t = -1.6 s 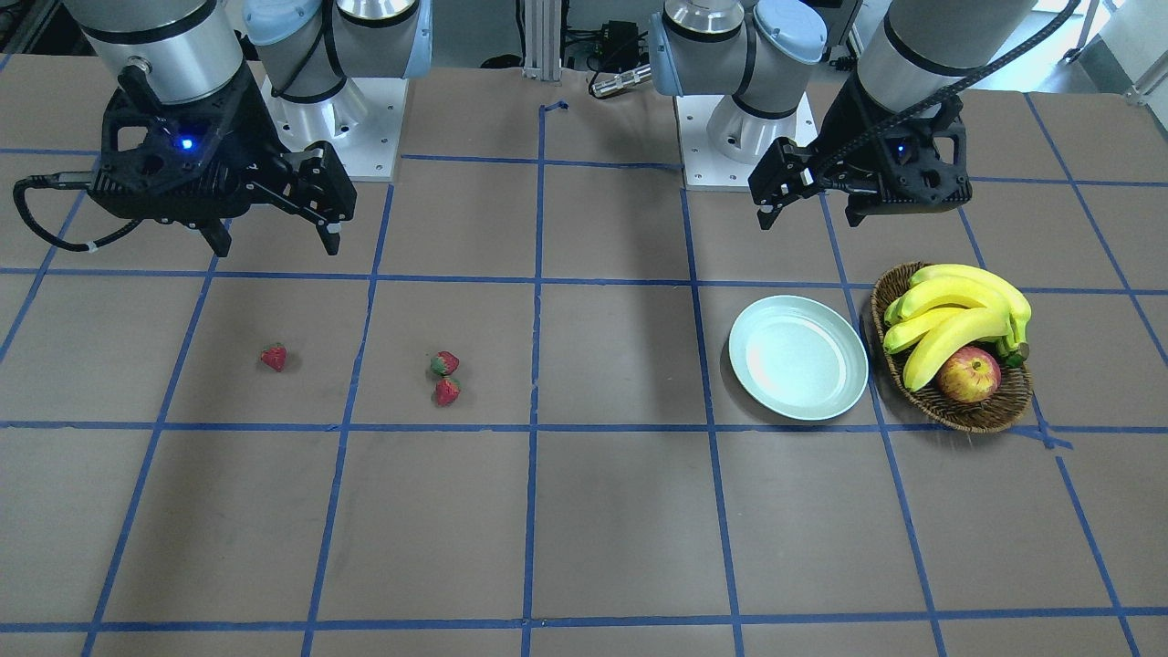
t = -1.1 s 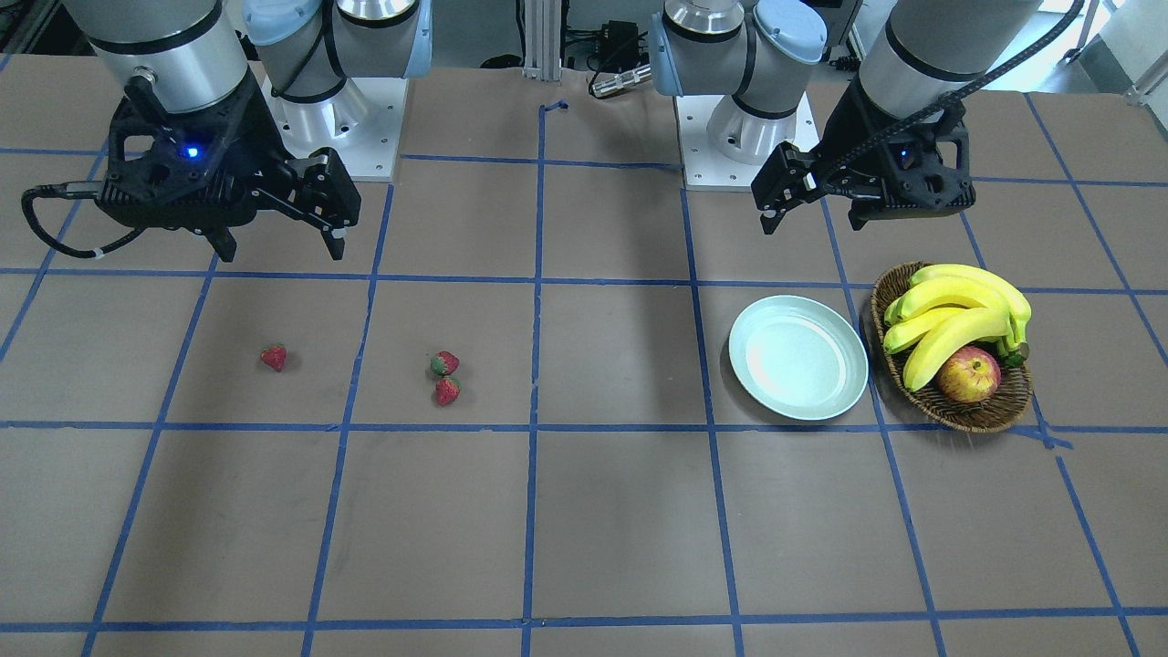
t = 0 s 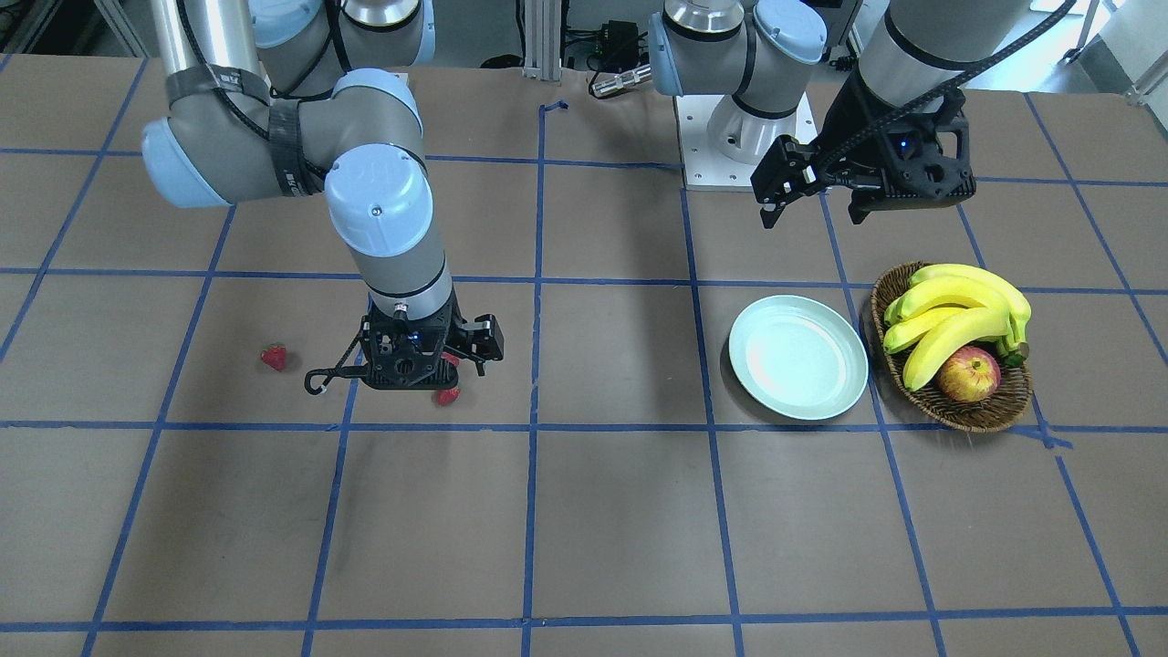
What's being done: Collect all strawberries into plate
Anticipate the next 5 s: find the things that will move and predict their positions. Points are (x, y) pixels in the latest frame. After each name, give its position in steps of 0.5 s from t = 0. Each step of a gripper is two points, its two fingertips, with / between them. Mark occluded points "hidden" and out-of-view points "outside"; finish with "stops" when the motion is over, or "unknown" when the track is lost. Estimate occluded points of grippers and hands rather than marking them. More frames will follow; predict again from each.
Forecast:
red strawberry: (445, 391) (445, 391) (445, 391) (445, 391) (498, 395) (567, 377) (613, 364) (625, 363) (628, 367) stops
robot's right gripper: (478, 368)/(407, 368) (479, 384)/(414, 383) (477, 395)/(422, 394) (465, 395)/(439, 395) (509, 400)/(487, 400) (599, 376)/(577, 375) (633, 363)/(611, 361) (630, 365)/(572, 360) (532, 376)/(466, 371) (462, 364)/(400, 356) (472, 364)/(419, 358)

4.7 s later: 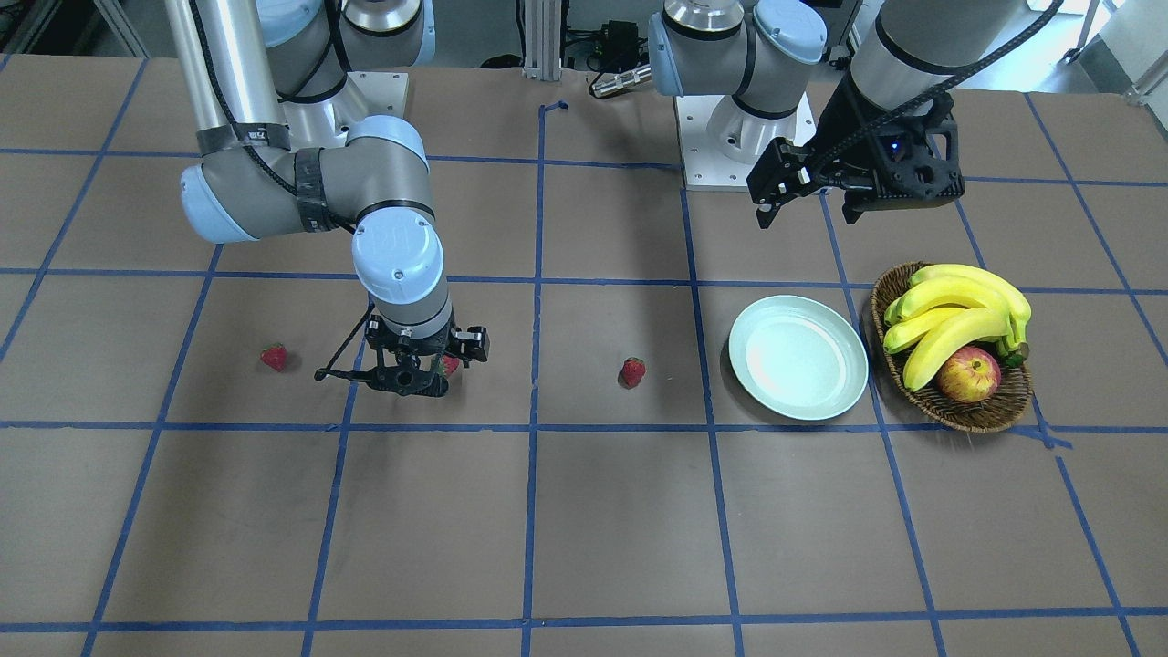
red strawberry with green top: (443, 363) (456, 363) (469, 363) (511, 359) (581, 352) (609, 350) stops
robot's right gripper: (465, 361)/(406, 354) (469, 365)/(425, 361) (468, 364)/(446, 362) (545, 356)/(523, 352) (616, 347)/(595, 344) (635, 348)/(590, 344) (583, 363)/(520, 359) (413, 363)/(343, 361) (316, 348)/(249, 351) (316, 347)/(254, 350) (309, 355)/(265, 358)

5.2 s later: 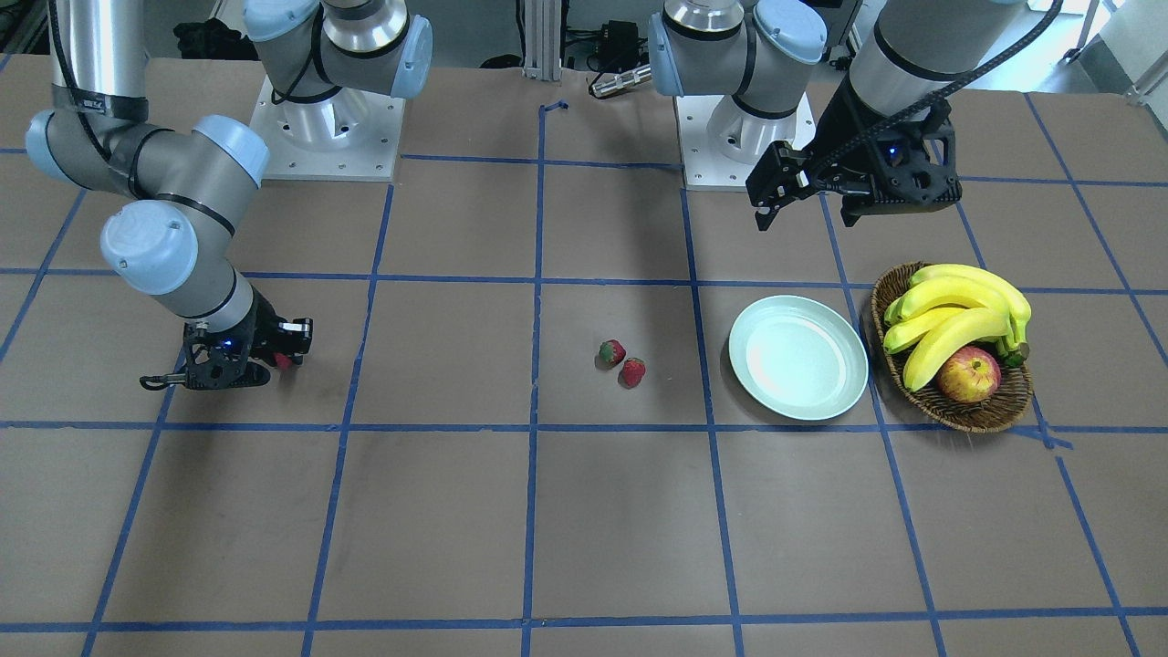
red strawberry: (279, 360) (363, 350) (446, 342) (526, 347) (568, 360) (594, 375) (613, 387) stops
robot's left gripper: (841, 221)/(763, 225) (842, 221)/(764, 226) (841, 221)/(764, 226) (841, 221)/(763, 226) (841, 221)/(763, 226) (840, 221)/(763, 226) (845, 222)/(767, 227) (849, 230)/(770, 235) (849, 231)/(769, 234) (839, 257)/(761, 259) (820, 269)/(742, 270)
robot's right gripper: (300, 359)/(275, 360) (313, 359)/(291, 360) (466, 344)/(445, 344) (584, 355)/(564, 355) (611, 362)/(589, 363) (619, 355)/(560, 358) (582, 333)/(514, 335) (539, 278)/(456, 276) (428, 224)/(334, 224) (337, 226)/(246, 224) (331, 246)/(231, 242)

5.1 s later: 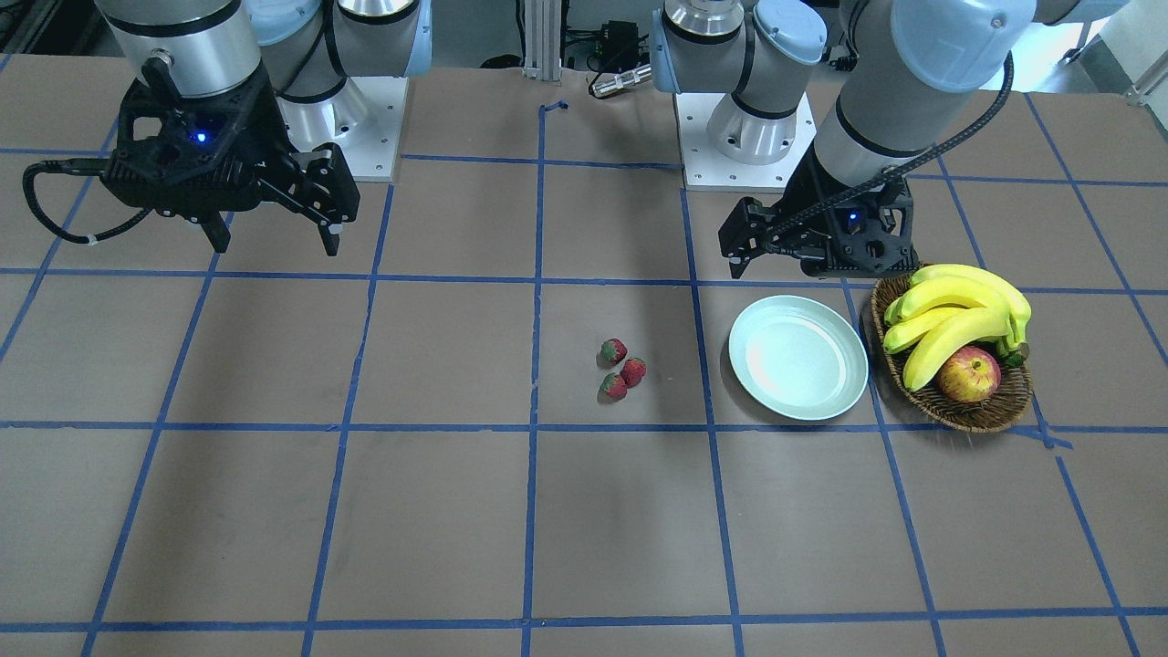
robot's left gripper: (817, 271)/(739, 272) (795, 308)/(719, 306) (724, 372)/(653, 365) (674, 398)/(609, 387) (654, 393)/(592, 382) (647, 389)/(591, 378) (638, 388)/(586, 377) (621, 388)/(599, 383) (642, 404)/(618, 399) (786, 415)/(760, 415) (843, 376)/(820, 380)
robot's right gripper: (331, 248)/(230, 245) (330, 270)/(228, 268) (330, 279)/(227, 276) stops

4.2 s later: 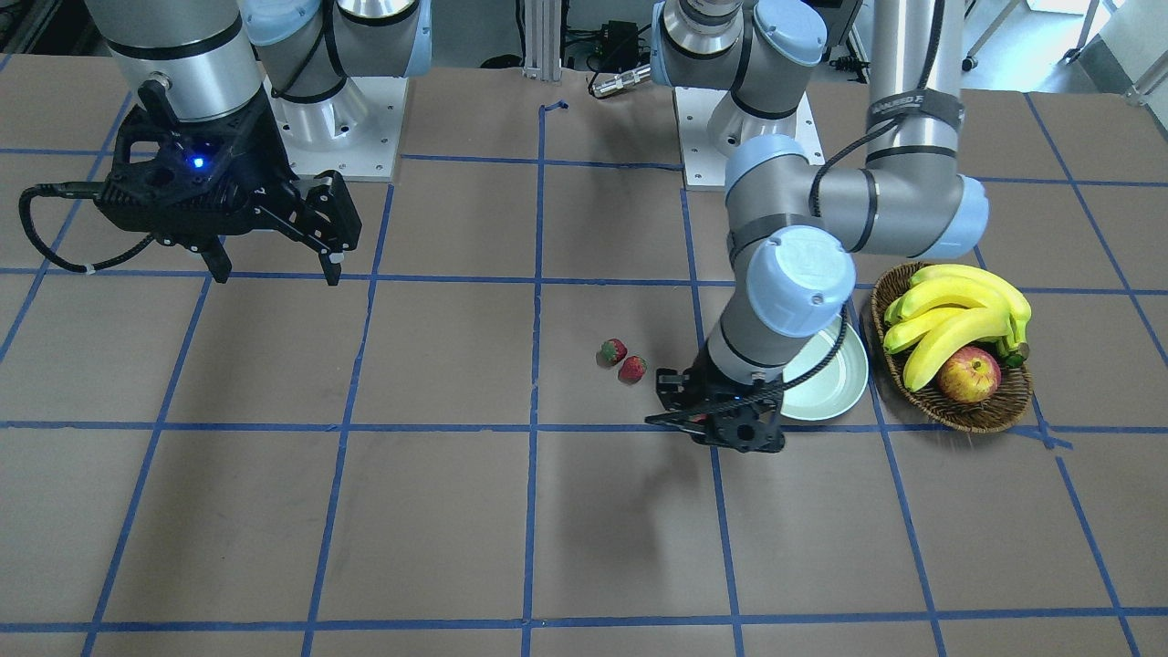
robot's left gripper: (706, 418)/(680, 416) (829, 395)/(804, 398) (854, 361)/(831, 365) (860, 352)/(815, 361) (825, 370)/(762, 380) (722, 359)/(661, 375) (671, 356)/(607, 355) (665, 366)/(605, 350) (662, 369)/(602, 359) (658, 367)/(605, 366) (643, 363)/(621, 363)

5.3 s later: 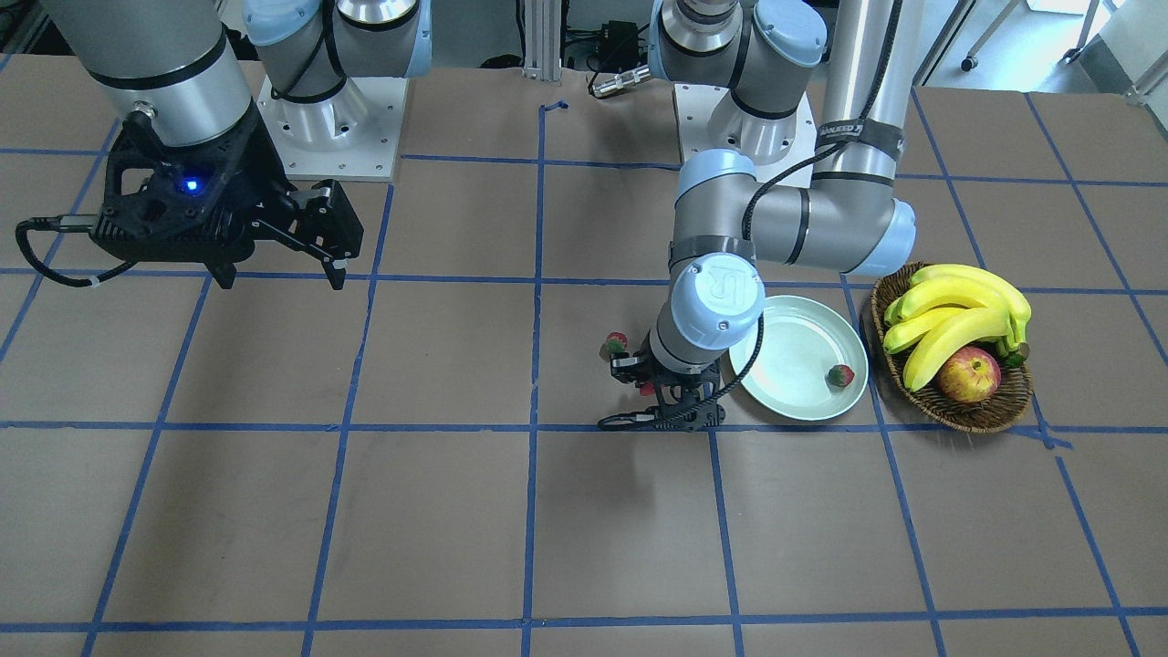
red strawberry: (648, 385) (776, 383) (802, 387) (818, 392) stops
robot's left gripper: (663, 378)/(640, 379) (780, 382)/(755, 384) (832, 353)/(809, 357) (841, 347)/(799, 355) (792, 353)/(729, 359) (688, 351)/(624, 342) (650, 344)/(590, 331) (641, 345)/(586, 332) (627, 344)/(597, 337) (636, 358)/(615, 353) (767, 362)/(744, 359)

